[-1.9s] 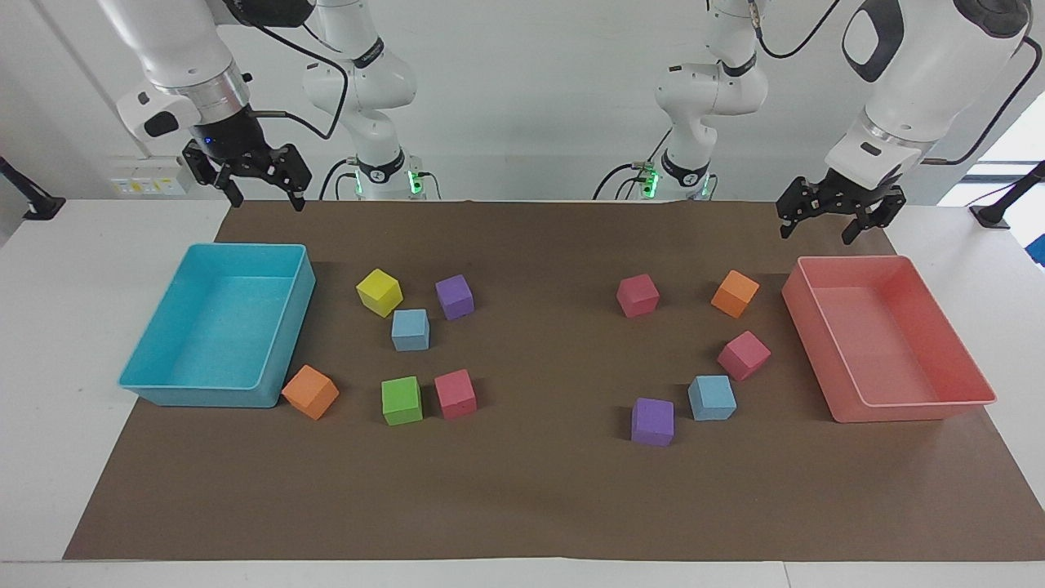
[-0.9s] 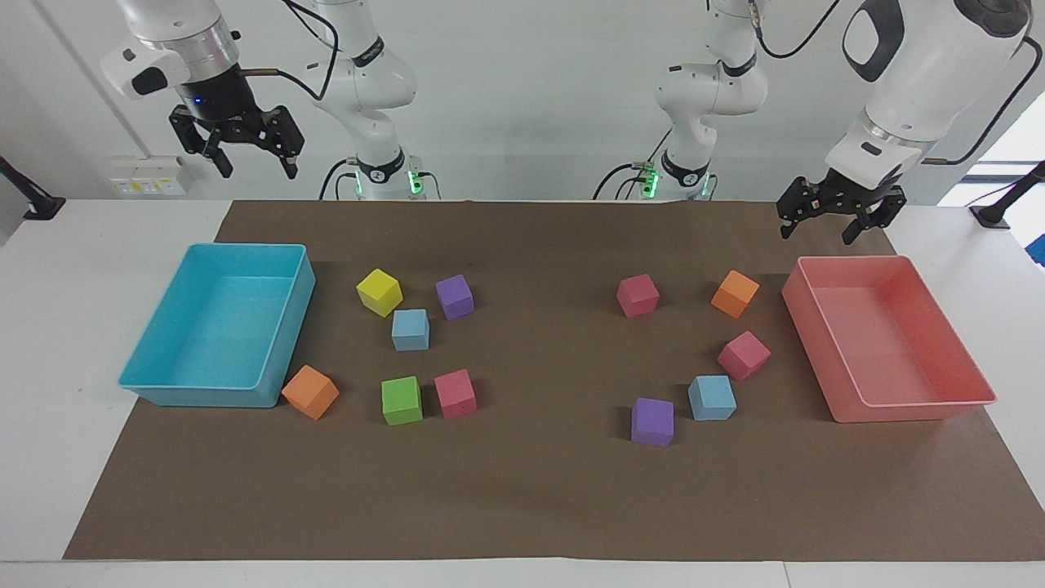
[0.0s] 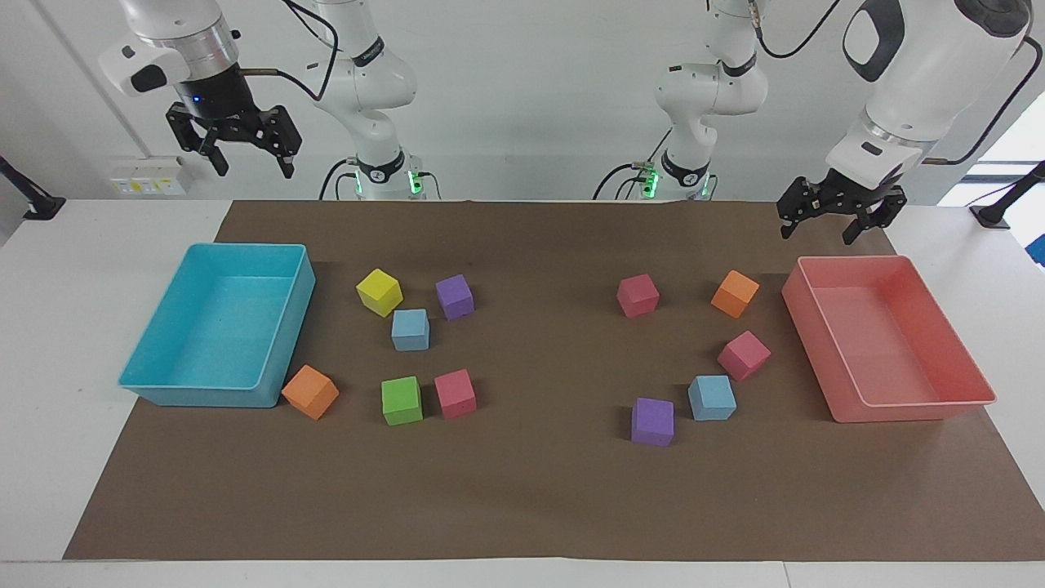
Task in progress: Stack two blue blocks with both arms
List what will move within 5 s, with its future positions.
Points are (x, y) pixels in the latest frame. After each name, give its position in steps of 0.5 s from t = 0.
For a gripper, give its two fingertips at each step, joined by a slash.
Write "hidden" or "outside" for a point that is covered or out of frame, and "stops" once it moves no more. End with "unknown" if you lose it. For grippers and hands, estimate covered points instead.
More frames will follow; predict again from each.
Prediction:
robot's right gripper: (226, 170)/(286, 173) (228, 169)/(289, 171) (236, 181)/(295, 184) (247, 203)/(306, 204) (283, 237)/(340, 236) (327, 278)/(380, 276) (358, 304)/(407, 301) (381, 325)/(426, 320) (387, 330)/(430, 323) (388, 332)/(430, 326) (397, 333)/(424, 330)

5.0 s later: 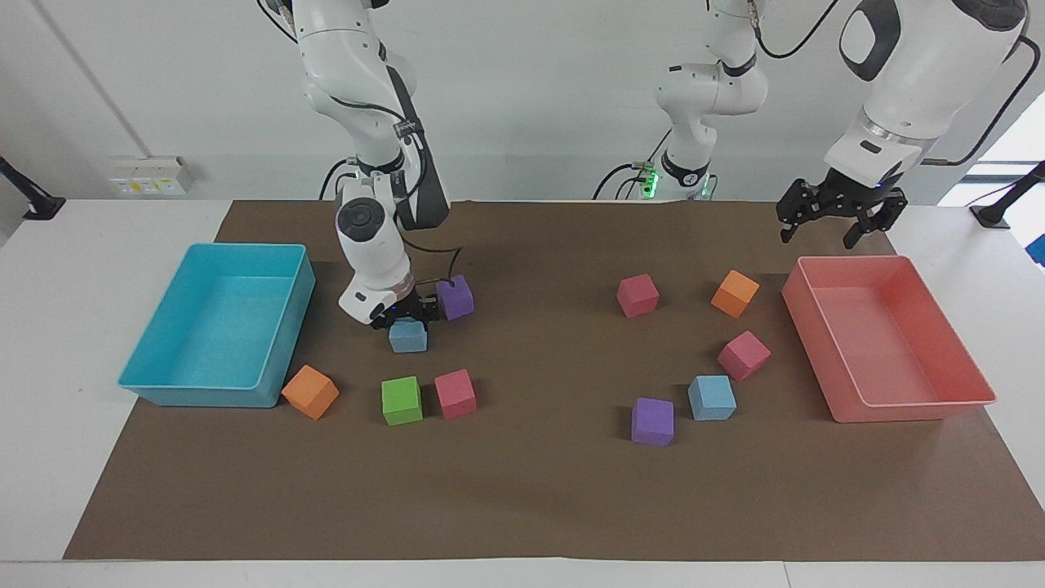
blue block: (408, 333) (405, 325) (406, 305) (455, 312) (516, 326) (551, 335) stops
robot's left gripper: (791, 238)/(850, 242) (793, 240)/(852, 244) (793, 247)/(852, 251) (791, 278)/(850, 282) (783, 304)/(843, 310) (751, 348)/(809, 355) (732, 387)/(788, 392) (719, 394)/(772, 399) (711, 398)/(762, 403) (694, 401)/(743, 405) (704, 403)/(752, 406)
robot's right gripper: (397, 334)/(424, 330) (393, 323)/(423, 319) (392, 301)/(424, 299) (442, 310)/(474, 311) (504, 322)/(535, 324) (538, 333)/(568, 334) (540, 334)/(568, 333) (536, 335)/(564, 333) (535, 335)/(563, 332) (531, 330)/(573, 325) (521, 313)/(569, 310)

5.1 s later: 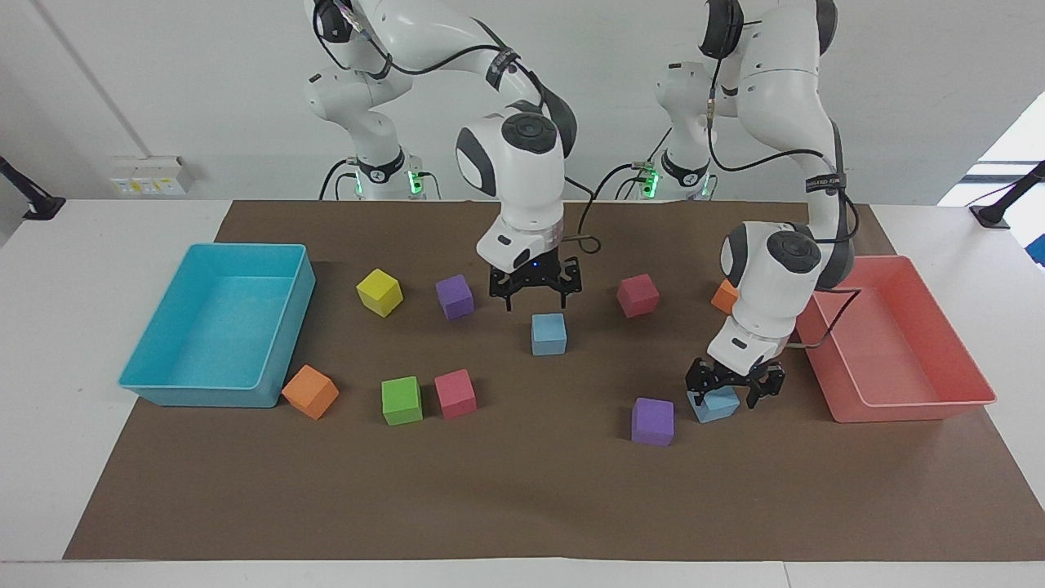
blue block: (714, 400) (715, 400) (716, 398) (717, 386) (690, 356) (633, 336) (582, 325) (557, 322) stops
robot's left gripper: (703, 403)/(751, 405) (696, 399)/(742, 399) (700, 400)/(734, 398) (704, 395)/(731, 394) (677, 354)/(707, 354) (618, 338)/(647, 338) (563, 327)/(591, 327) (543, 325)/(571, 325) stops
robot's right gripper: (511, 309)/(560, 306) (486, 308)/(535, 303) (481, 320)/(525, 308) (494, 334)/(524, 320) (515, 337)/(516, 336) (517, 343)/(517, 343) stops

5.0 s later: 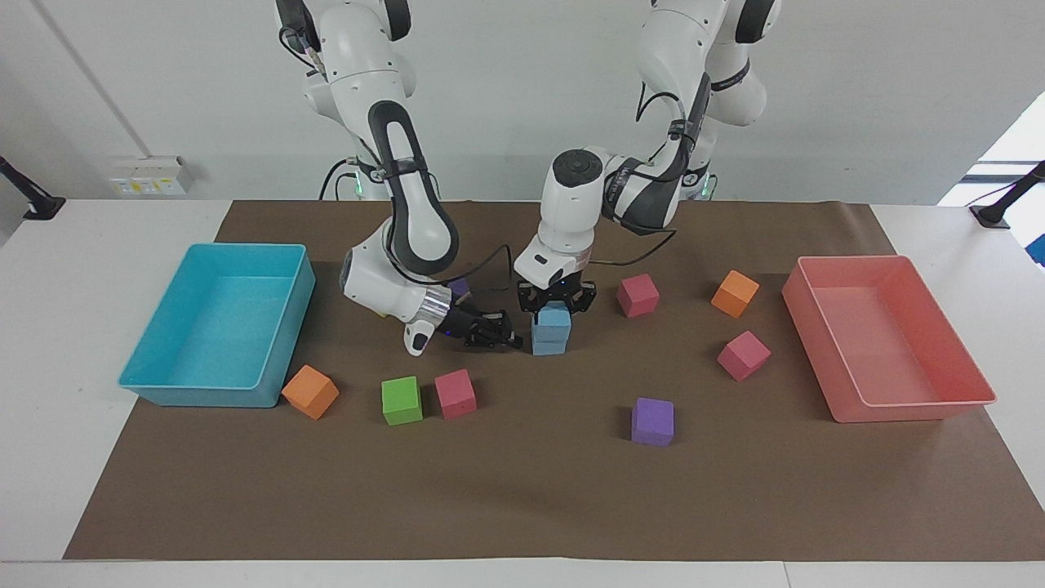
robot's left gripper: (538, 323)/(565, 323) (536, 322)/(563, 322) (537, 322)/(564, 322) (537, 322)/(564, 322) (537, 322)/(564, 322) (536, 323)/(563, 322) (528, 320)/(573, 319) (539, 313)/(586, 312) (638, 278)/(690, 280) (727, 258)/(782, 262) (804, 227)/(864, 231)
robot's right gripper: (520, 345)/(521, 345) (520, 345)/(521, 345) (520, 345)/(521, 345) (520, 345)/(521, 345) (520, 345)/(521, 345) (520, 345)/(521, 345) (520, 345)/(521, 345) (521, 346)/(521, 346) (506, 340)/(507, 340) (455, 337)/(455, 337) (383, 330)/(411, 326)

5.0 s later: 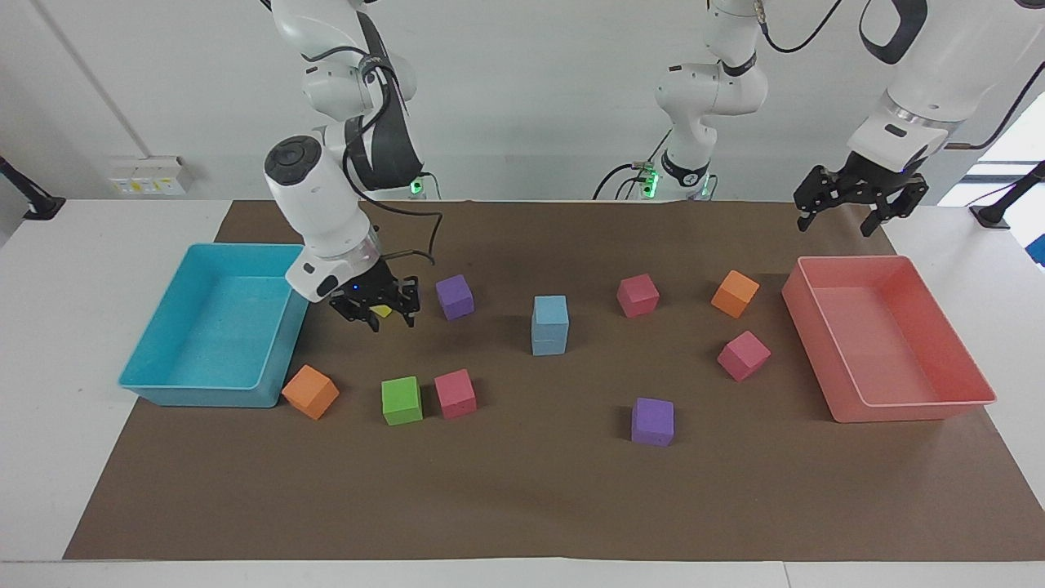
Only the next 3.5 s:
robot's right gripper: (379, 328)/(409, 324) (307, 289)/(358, 287) (244, 254)/(295, 258) (220, 216)/(275, 221) (211, 184)/(272, 191) (216, 157)/(277, 162) (221, 163)/(281, 168) (222, 163)/(282, 168)

